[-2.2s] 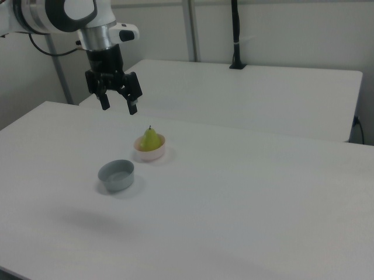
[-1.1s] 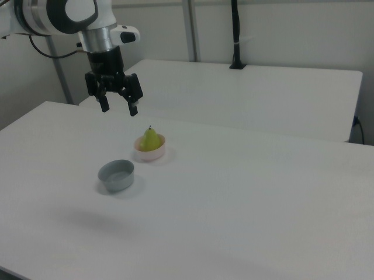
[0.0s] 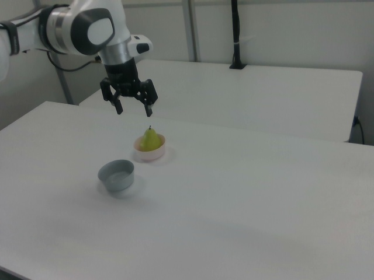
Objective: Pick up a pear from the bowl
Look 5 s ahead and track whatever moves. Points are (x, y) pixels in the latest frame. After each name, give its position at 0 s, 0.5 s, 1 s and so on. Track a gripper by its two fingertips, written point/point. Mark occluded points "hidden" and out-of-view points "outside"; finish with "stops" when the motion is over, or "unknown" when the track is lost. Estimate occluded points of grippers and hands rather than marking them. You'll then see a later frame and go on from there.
gripper: (149, 115)/(123, 113) (155, 121)/(129, 120) (155, 130)/(132, 129) (161, 135)/(139, 133) (163, 137)/(141, 135) (161, 139)/(140, 137) (160, 140)/(141, 137) (160, 142)/(141, 140) (158, 143)/(141, 141) (156, 143)/(141, 141) (156, 139)/(141, 138)

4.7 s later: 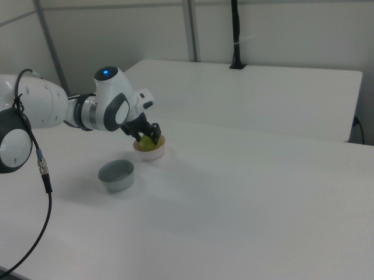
green pear: (149, 142) (147, 134) (145, 128) (151, 126) (175, 129) (192, 134) (197, 141) (198, 146) (199, 149) stops
gripper: (156, 143)/(141, 141) (156, 137)/(141, 135) (152, 129)/(136, 127) (157, 127)/(141, 125) (182, 131)/(167, 128) (201, 135)/(185, 132) (204, 143)/(188, 140) (205, 147)/(189, 144) (207, 145)/(186, 142) (206, 137)/(185, 133) (188, 121)/(166, 118)

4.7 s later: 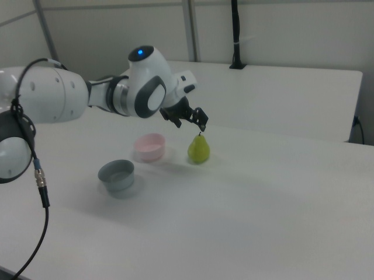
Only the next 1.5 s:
gripper: (204, 130)/(181, 127) (174, 117)/(151, 114) (138, 111)/(114, 108) (126, 112)/(102, 109)

